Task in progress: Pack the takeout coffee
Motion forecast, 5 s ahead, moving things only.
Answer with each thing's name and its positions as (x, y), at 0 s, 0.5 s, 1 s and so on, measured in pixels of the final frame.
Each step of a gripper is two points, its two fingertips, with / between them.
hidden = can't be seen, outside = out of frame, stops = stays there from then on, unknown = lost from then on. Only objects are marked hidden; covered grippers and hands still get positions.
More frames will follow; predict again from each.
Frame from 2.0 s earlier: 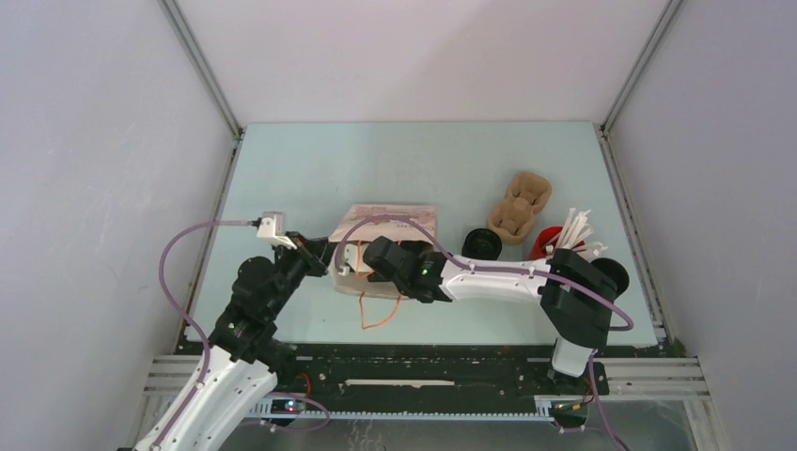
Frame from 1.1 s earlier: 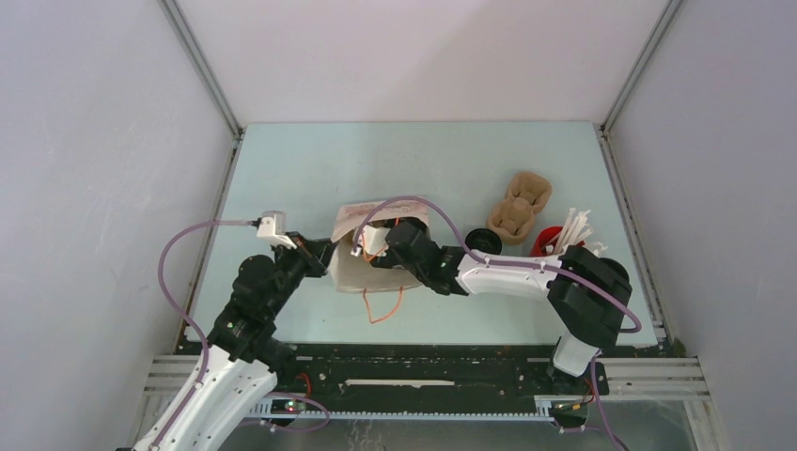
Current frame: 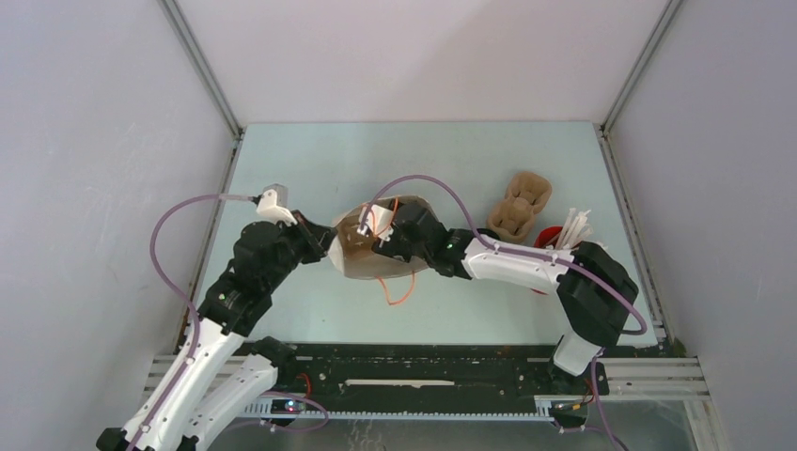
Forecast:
paper bag with orange handles: (380, 239) (373, 226) (367, 220) (362, 218) (362, 218) (369, 223) (374, 226) (375, 233) (376, 251) (377, 264) (377, 264)
robot's left gripper: (334, 229)/(334, 229) (323, 222)/(323, 222) (312, 212)/(312, 212) (311, 207)/(311, 207) (309, 206)/(309, 206) (321, 205)/(321, 205) (321, 210)/(321, 210) (324, 216)/(324, 216) (332, 231)/(332, 231) (329, 238)/(329, 238) (330, 239)/(330, 239)
robot's right gripper: (394, 240)/(405, 215) (388, 239)/(396, 214) (383, 235)/(390, 210) (378, 234)/(383, 210) (373, 234)/(378, 210) (378, 244)/(385, 215) (380, 248)/(390, 216) (382, 261)/(396, 228) (375, 267)/(393, 236) (381, 272)/(400, 242) (371, 274)/(395, 245)

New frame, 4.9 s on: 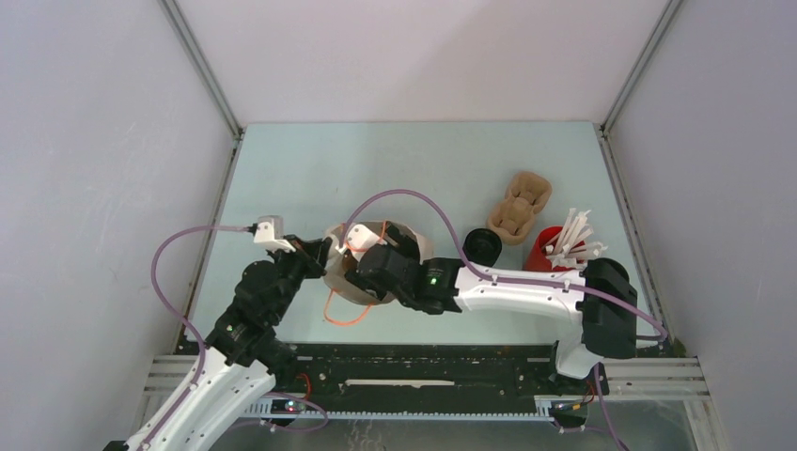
paper bag with orange handles: (377, 263) (377, 274) (378, 275) (380, 274) (382, 270) (384, 268) (385, 262) (383, 254) (380, 241) (382, 248) (385, 255)
robot's right gripper: (374, 273)/(397, 243) (358, 295)/(376, 269) (356, 313)/(372, 286) (362, 291)/(380, 272) (363, 281)/(379, 265) (361, 280)/(376, 265) (383, 272)/(404, 258) (377, 259)/(405, 247) (386, 251)/(409, 244) (390, 246)/(393, 245) (391, 250)/(391, 250)

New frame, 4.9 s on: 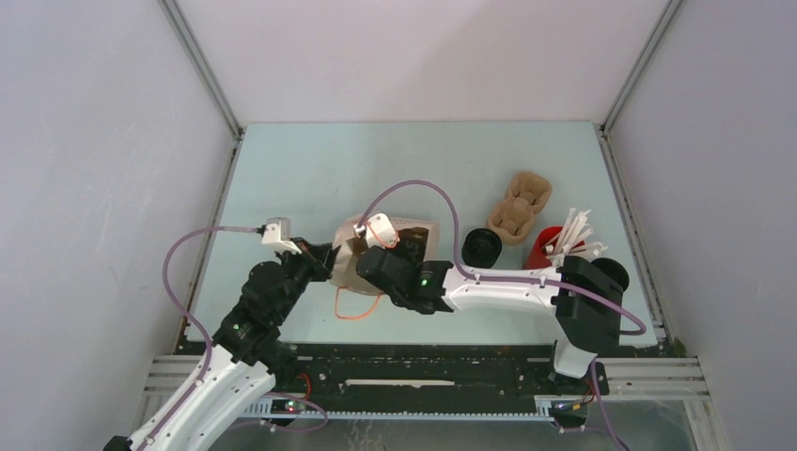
paper bag with orange handles: (385, 255) (387, 253) (389, 254) (390, 254) (389, 256) (387, 258) (387, 256) (383, 250) (377, 244) stops
robot's right gripper: (390, 250)/(390, 250) (394, 248)/(394, 248) (388, 255)/(397, 249) (399, 274)/(404, 260) (394, 280)/(397, 250) (397, 280)/(399, 244) (394, 270)/(398, 235) (395, 266)/(401, 232) (384, 256)/(388, 225) (384, 245)/(386, 227) (383, 246)/(386, 227)

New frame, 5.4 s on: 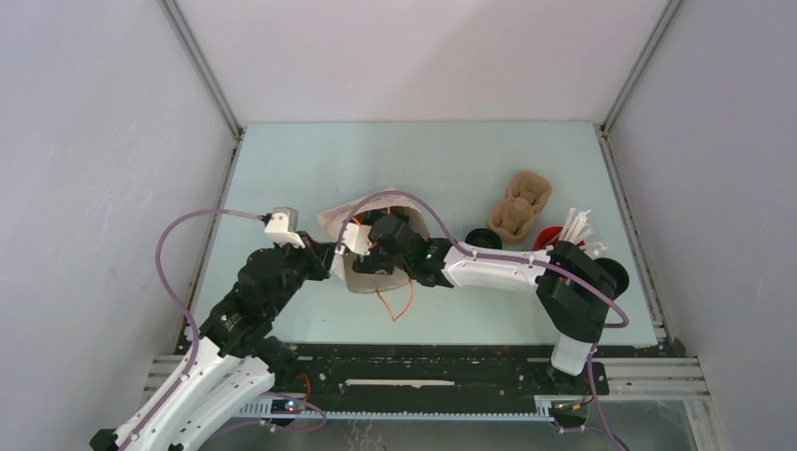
paper bag with orange handles: (375, 240) (375, 238) (373, 234) (375, 239) (373, 235) (370, 234) (368, 234) (364, 233) (360, 233) (359, 232) (383, 237)
black lidded coffee cup: (374, 222) hidden hidden (387, 224) hidden hidden hidden hidden hidden hidden (379, 252)
robot's right gripper: (375, 253)/(383, 220) (370, 253)/(394, 228) (365, 243)/(393, 229) (373, 260)/(390, 234) (390, 271)/(388, 238) (380, 263)/(373, 229) (376, 249)/(371, 217) (366, 240)/(363, 214) (366, 241)/(363, 216) (373, 250)/(372, 223) (382, 265)/(385, 233)

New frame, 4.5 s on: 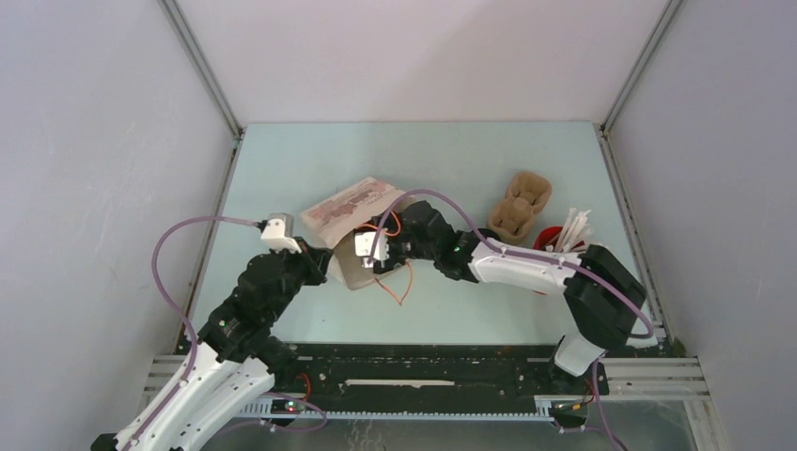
paper bag with orange handles: (359, 232) (383, 237) (394, 245) (389, 246) (385, 246) (385, 253) (378, 245) (363, 242) (349, 241) (339, 243) (328, 245)
black lidded coffee cup: hidden (379, 252) (377, 262) (380, 264) (388, 271) (400, 288) (377, 306) (405, 251) (422, 218) (415, 231) (408, 244)
robot's left gripper: (331, 249)/(331, 249) (328, 238)/(328, 238) (346, 230)/(346, 230) (347, 233)/(347, 233) (347, 231)/(347, 231) (340, 227)/(340, 227) (332, 224)/(332, 224) (306, 220)/(306, 220) (297, 222)/(297, 222) (277, 241)/(277, 241) (274, 240)/(274, 240)
robot's right gripper: (374, 252)/(372, 224) (383, 267)/(387, 235) (383, 279)/(386, 247) (388, 277)/(387, 247) (388, 285)/(384, 257) (400, 312)/(389, 283) (390, 320)/(376, 288) (413, 270)/(415, 232) (416, 230)/(430, 204) (398, 227)/(416, 214) (404, 247)/(420, 235)

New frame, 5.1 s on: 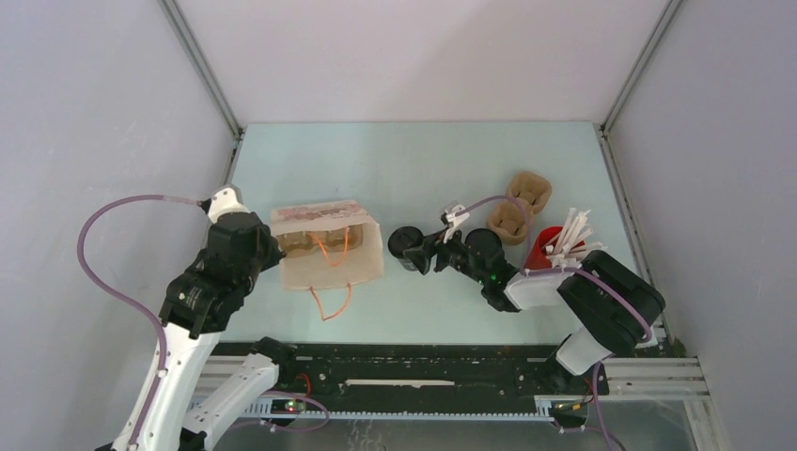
paper bag with orange handles: (327, 245) (329, 245) (330, 244) (330, 245) (330, 244) (330, 244) (330, 244) (344, 237) (353, 233) (347, 242) (346, 243)
black lidded coffee cup: (407, 247) (415, 245) (415, 245) (415, 247) (415, 247) (416, 247) (416, 245) (428, 232) (415, 245) (376, 263) (362, 267)
robot's left gripper: (274, 240)/(274, 240) (275, 239)/(275, 239) (277, 238)/(277, 238) (278, 239)/(278, 239) (280, 241)/(280, 241) (279, 240)/(279, 240) (280, 242)/(280, 242) (304, 242)/(304, 242) (320, 246)/(320, 246) (311, 254)/(311, 254) (312, 258)/(312, 258)
robot's right gripper: (405, 250)/(421, 238) (410, 259)/(434, 243) (413, 233)/(444, 220) (410, 247)/(437, 231) (403, 247)/(429, 230) (407, 246)/(430, 230) (408, 244)/(429, 229) (437, 235)/(459, 217) (436, 267)/(443, 232) (392, 287)/(384, 255) (375, 283)/(366, 252)

